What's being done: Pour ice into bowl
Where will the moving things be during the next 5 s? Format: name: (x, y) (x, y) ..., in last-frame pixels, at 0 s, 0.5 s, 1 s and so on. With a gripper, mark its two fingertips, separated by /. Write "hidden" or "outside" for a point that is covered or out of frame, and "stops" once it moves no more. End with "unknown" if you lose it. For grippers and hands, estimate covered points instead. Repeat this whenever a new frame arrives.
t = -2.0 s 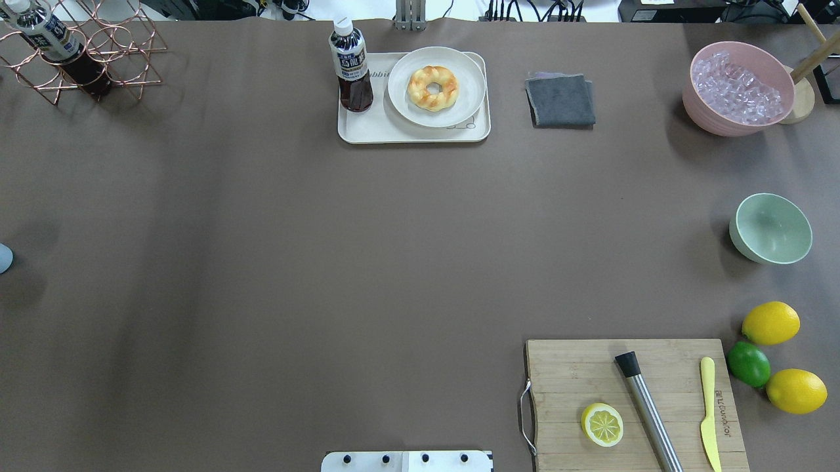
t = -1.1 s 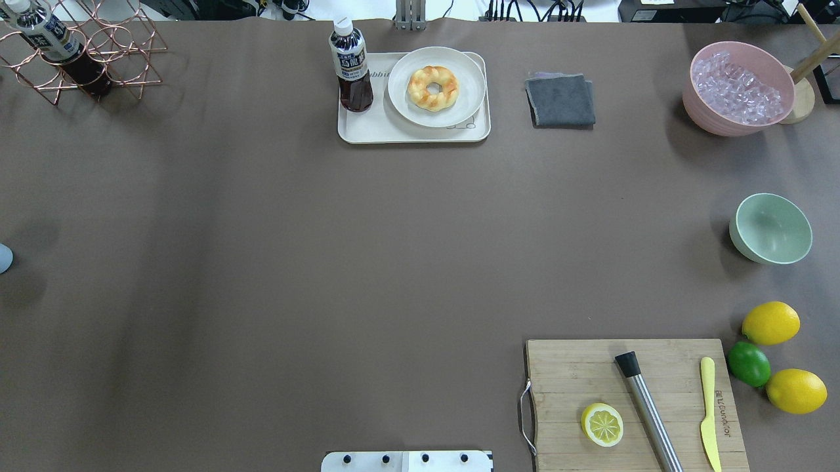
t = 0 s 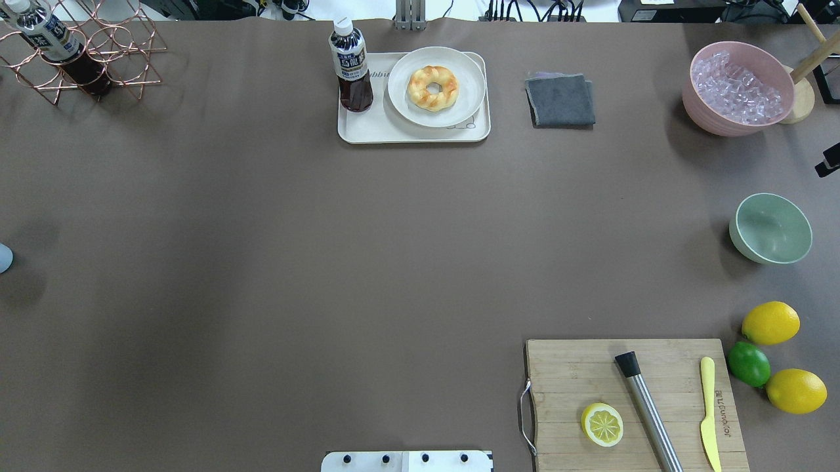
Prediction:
green bowl: (770, 228) (770, 228) (770, 228) (770, 228) (770, 228) (768, 227) (756, 219) (746, 206) (738, 182) (693, 123) (609, 120)
robot's left gripper: outside outside outside outside/(21, 180) outside/(41, 208) outside/(17, 221) outside/(12, 225) outside/(4, 235) outside outside outside
robot's right gripper: (820, 173)/outside (793, 185)/(836, 177) (783, 196)/(824, 186) (779, 204)/(820, 194) (769, 218)/(807, 209) (777, 217)/(788, 215) (779, 212)/(781, 211) (772, 198)/(774, 197) (761, 159)/(763, 159) (697, 100)/(700, 99) (607, 80)/(610, 80)

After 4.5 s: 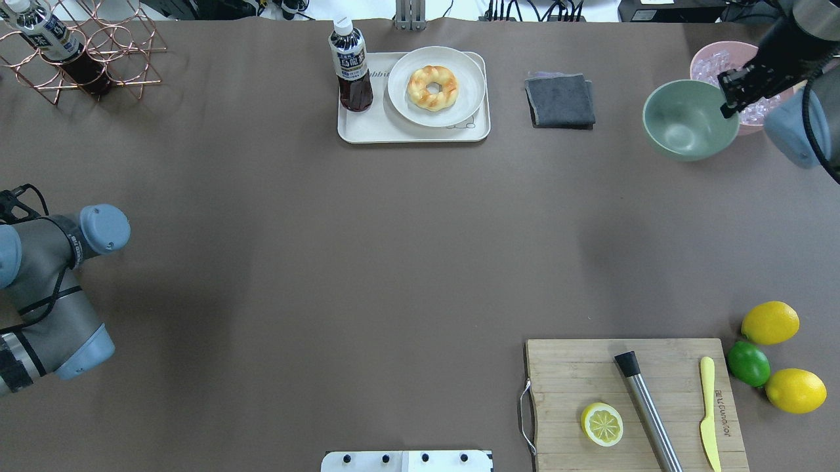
green bowl: (690, 119) (603, 120) (516, 120) (443, 126) (342, 166) (264, 226) (264, 237) (271, 239) (280, 230) stops
robot's right gripper: (692, 97)/(695, 96) (601, 80)/(604, 80) (512, 111)/(515, 111) (420, 142)/(423, 142) (347, 178)/(350, 178) (306, 225)/(308, 225) (305, 237)/(307, 237) (311, 237)/(314, 237) (307, 219)/(325, 219) (304, 176)/(348, 176) (387, 121)/(436, 117)

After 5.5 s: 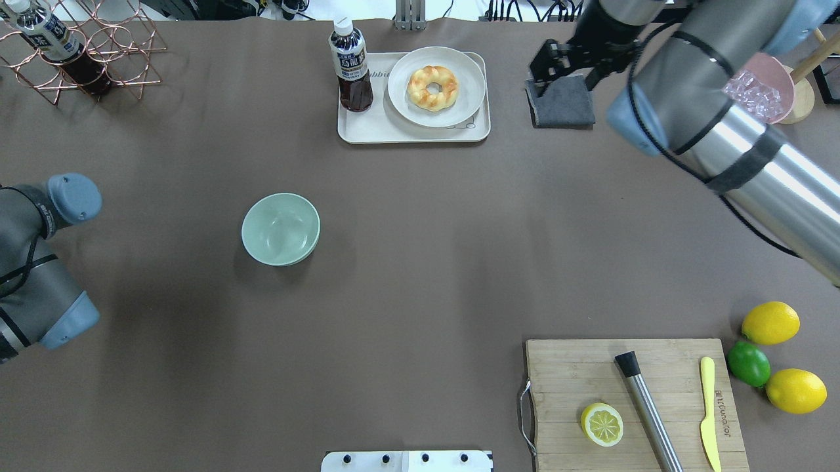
light blue cup: hidden hidden hidden hidden (226, 210) (270, 213) (301, 215) (311, 215) (303, 206) (295, 198) (297, 193)
robot's left gripper: outside outside (43, 209)/(69, 177) (131, 209)/(155, 175) (199, 225)/(220, 188) (247, 231)/(265, 194) (288, 234)/(302, 196) (308, 238)/(319, 199) (305, 224)/(310, 185) (291, 215)/(291, 177) (301, 203)/(296, 165)
robot's right gripper: (537, 94)/(583, 88) (695, 89)/(739, 82) (796, 111)/(838, 106) outside outside outside outside outside stops

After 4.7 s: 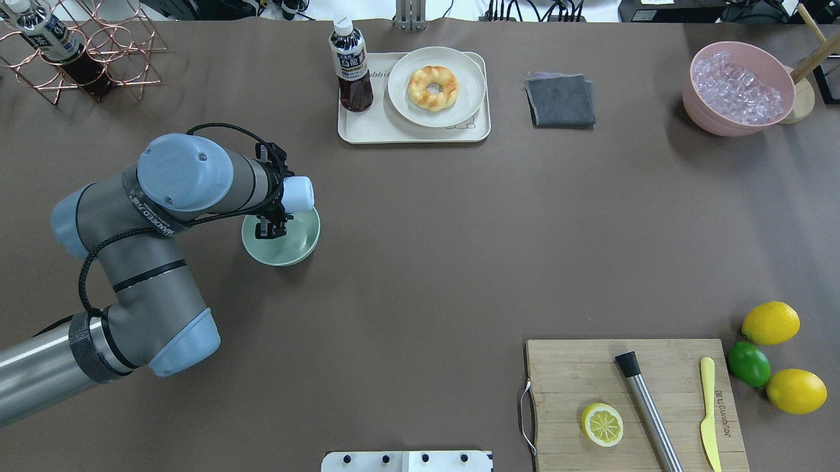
light blue cup: (293, 195) (299, 191) (305, 188) (304, 186) (297, 179) (292, 173) (291, 169) (290, 165) hidden hidden hidden
robot's left gripper: (293, 210)/(292, 172) (303, 202)/(297, 164) (309, 209)/(300, 171) (313, 210)/(302, 172) (304, 199)/(289, 163) (302, 191)/(284, 156) (304, 182)/(282, 147) (269, 179)/(251, 142) (102, 126)/(90, 83) outside outside

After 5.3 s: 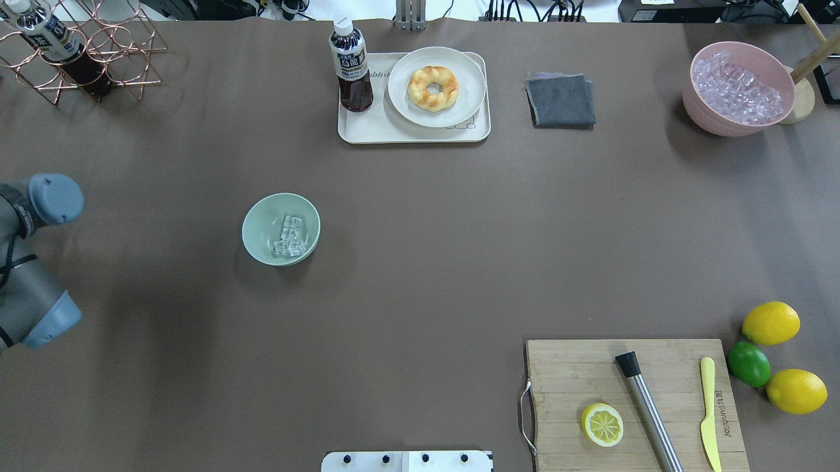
robot's right gripper: outside outside outside outside outside outside (779, 111)/(838, 112) (619, 112)/(676, 116) (458, 151)/(512, 154) (348, 187)/(400, 185) (306, 209)/(355, 204)

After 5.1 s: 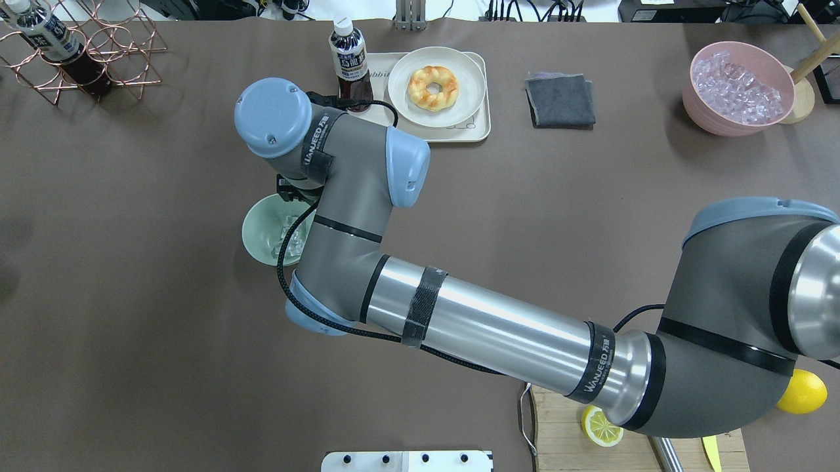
green bowl: (281, 229) (281, 229) (282, 230) (290, 229) (343, 198) (396, 166) (503, 143) (629, 138) (751, 144) (790, 155) (831, 195)
small portion of ice cubes: (289, 237) (289, 237) (290, 238) (299, 238) (348, 208) (398, 178) (499, 156) (619, 151) (735, 155) (773, 165) (817, 202)
robot's right gripper: (303, 212)/(353, 207) (300, 228)/(348, 222) (307, 230)/(346, 225) (323, 227)/(327, 227) (329, 194)/(331, 194) (402, 158)/(405, 158) (528, 137)/(530, 136) (655, 121)/(657, 120) (772, 137)/(774, 136) (836, 161)/(837, 160) outside

